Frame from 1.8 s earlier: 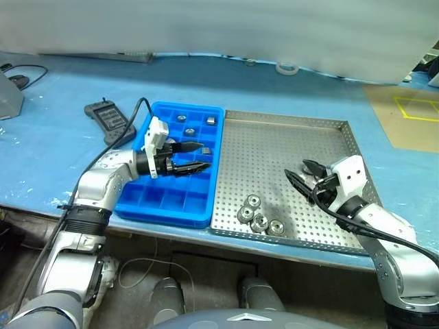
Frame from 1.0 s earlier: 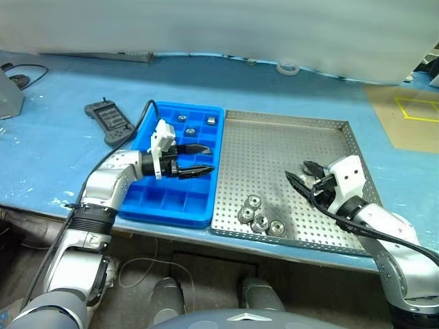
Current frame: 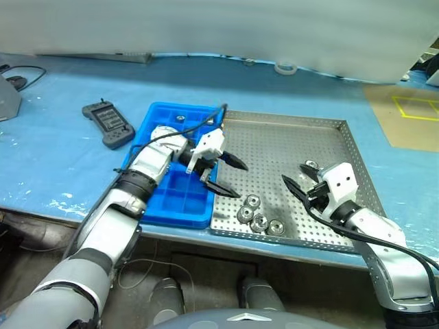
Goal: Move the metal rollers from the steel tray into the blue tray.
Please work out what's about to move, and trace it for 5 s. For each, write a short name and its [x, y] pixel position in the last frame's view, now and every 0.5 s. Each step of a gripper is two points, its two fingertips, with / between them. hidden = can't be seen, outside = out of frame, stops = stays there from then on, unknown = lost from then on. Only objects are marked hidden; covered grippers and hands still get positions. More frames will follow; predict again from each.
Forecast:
metal roller: [246, 215] [244, 214] [241, 213] [237, 210] [237, 205] [244, 191] [246, 183] [245, 179] [250, 176] [252, 171] [250, 166]
metal roller: [259, 223] [258, 222] [255, 221] [251, 217] [251, 210] [258, 195] [261, 185] [261, 179] [265, 176] [269, 175] [274, 179]
metal roller: [276, 228] [274, 226] [271, 224] [266, 219] [266, 213] [273, 198] [276, 188] [277, 180] [281, 175] [283, 172] hidden
left gripper: [248, 169]/[241, 197] [254, 185]/[237, 208] [256, 198]/[234, 218] [253, 202]/[231, 220] [248, 199]/[231, 214] [252, 187]/[240, 200] [254, 179]/[243, 192] [253, 174]/[243, 188] [257, 170]/[246, 185] [259, 167]/[249, 181] [258, 164]/[247, 178]
right gripper: [281, 175]/[300, 164] [285, 182]/[304, 174] [287, 190]/[307, 182] [287, 194]/[308, 187] [287, 193]/[307, 186] [282, 184]/[302, 177] [265, 170]/[283, 155] [263, 175]/[279, 149] [262, 192]/[276, 159] [262, 195]/[272, 164] [266, 191]/[275, 169]

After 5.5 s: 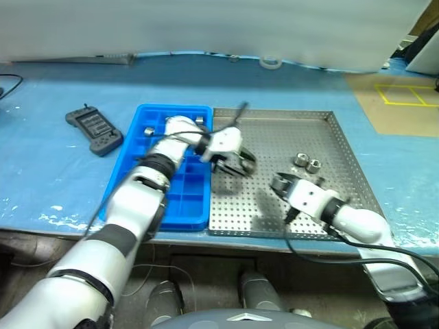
metal roller: [248, 168] [234, 158] [252, 168] [257, 128] [268, 115] [278, 126] [279, 130] [279, 132] [279, 134] [279, 146] [272, 161]
metal roller: [248, 161] [233, 152] [251, 163] [258, 117] [269, 101] [279, 112] [278, 115] [278, 119] [279, 123] [248, 114] [208, 131]
metal roller: [279, 184] [306, 193] [309, 192] [310, 192] [310, 192] [310, 193] [310, 193] [310, 193] [310, 193] hidden hidden
left gripper: [256, 160]/[246, 175] [241, 149]/[234, 165] [258, 158]/[252, 174] [263, 113]/[262, 122] [272, 95]/[276, 98] [282, 104]/[286, 107] [282, 109]/[285, 112] [282, 114]/[285, 117] [283, 118]/[286, 121] [252, 110]/[256, 114] [210, 125]/[215, 135]
right gripper: [271, 187]/[277, 173] [297, 199]/[312, 183] [300, 203]/[324, 182] [285, 171]/[313, 151] [266, 144]/[297, 123] [257, 141]/[288, 121] [255, 144]/[285, 122] [260, 142]/[284, 125] [267, 139]/[284, 129] [271, 151]/[284, 143] [265, 167]/[277, 159]

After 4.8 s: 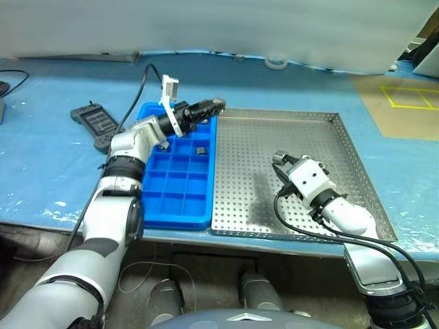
metal roller: [280, 158] [266, 162] [264, 160] [263, 160] [259, 151] [252, 139] [244, 129] [235, 132] hidden hidden hidden
metal roller: [217, 105] [189, 143] [162, 145] [155, 153] [160, 154] [160, 153] [157, 152] stops
left gripper: [222, 101]/[225, 105] [190, 136]/[196, 149] [162, 137]/[170, 149] [153, 143]/[165, 156] [174, 125]/[189, 141] [216, 117]/[230, 130] [263, 123]/[275, 132] [257, 126]/[268, 132] [226, 98]/[229, 100] [266, 132]/[269, 136] [292, 148]/[295, 153]
right gripper: [272, 164]/[285, 156] [260, 168]/[271, 159] [258, 167]/[269, 158] [257, 166]/[268, 157] [253, 157]/[265, 148] [251, 147]/[263, 138] [251, 142]/[263, 132] [252, 141]/[264, 131] [250, 143]/[259, 134] [247, 162]/[261, 143] [247, 171]/[265, 148]

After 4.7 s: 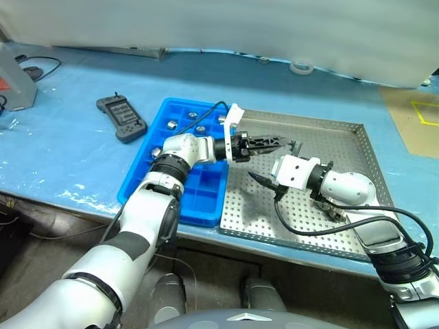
left gripper: [284, 138]/[288, 142] [298, 155]/[300, 160] [294, 150]/[297, 154] [290, 144]/[293, 149] [289, 140]/[292, 145] [288, 136]/[291, 140] [284, 134]/[288, 139] [280, 135]/[284, 139] [266, 132]/[270, 137] [257, 132]/[261, 138] [247, 133]/[252, 139]
right gripper: [248, 171]/[268, 146] [247, 170]/[263, 149] [247, 167]/[263, 143] [246, 165]/[263, 137] [246, 162]/[263, 133] [245, 159]/[263, 128] [246, 156]/[261, 130] [251, 151]/[263, 137] [251, 148]/[261, 138] [249, 146]/[257, 135] [247, 144]/[253, 132]

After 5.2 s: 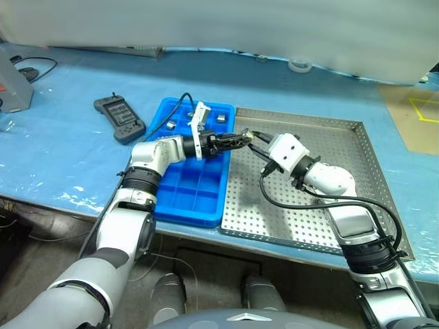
metal roller: [246, 136] [245, 140] [244, 143] [244, 143] [205, 124] [178, 159] [172, 168] [176, 171] hidden hidden hidden
metal roller: [323, 201] hidden hidden [323, 201] hidden hidden hidden [328, 206] [326, 204] [324, 202] [307, 184]
metal roller: hidden hidden hidden hidden hidden hidden hidden [340, 217] [339, 215] [338, 213] [320, 192]
left gripper: [248, 134]/[252, 140] [248, 134]/[252, 139] [249, 134]/[252, 138] [248, 134]/[252, 137] [208, 115]/[212, 120] [179, 151]/[188, 160] [175, 153]/[186, 163] [191, 122]/[206, 136] [215, 133]/[228, 151] [240, 144]/[251, 165] [246, 148]/[256, 168]
right gripper: [247, 143]/[252, 132] [246, 146]/[252, 134] [246, 148]/[252, 136] [244, 148]/[255, 130] [240, 168]/[250, 150] [239, 161]/[249, 144] [241, 161]/[252, 143] [260, 163]/[271, 146] [289, 185]/[300, 170] [318, 208]/[329, 193] [311, 197]/[323, 186]

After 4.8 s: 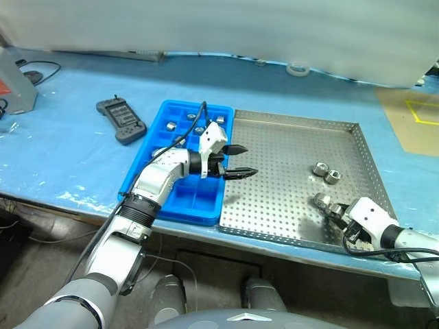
metal roller: [322, 201] [284, 158] [222, 139] [216, 140] [215, 134] [214, 129] [215, 127] [218, 127] [197, 145] [182, 162] [189, 154]
metal roller: [336, 210] [296, 165] [233, 143] [227, 145] [228, 139] [229, 133] [230, 132] [233, 135] [247, 146] [259, 156] [260, 160]
left gripper: [248, 149]/[259, 171] [244, 145]/[252, 162] [227, 125]/[237, 128] [223, 127]/[233, 130] [224, 126]/[232, 129] [225, 125]/[231, 128] [227, 123]/[232, 126] [229, 121]/[233, 124] [208, 140]/[213, 146] [190, 158]/[197, 167] [192, 148]/[202, 157]
right gripper: [327, 215]/[339, 204] [288, 171]/[299, 160] [227, 150]/[233, 136] [222, 152]/[228, 138] [223, 147]/[229, 133] [224, 142]/[230, 127] [226, 140]/[231, 125] [228, 143]/[234, 128] [241, 153]/[247, 140] [252, 162]/[258, 150] [253, 166]/[259, 154]

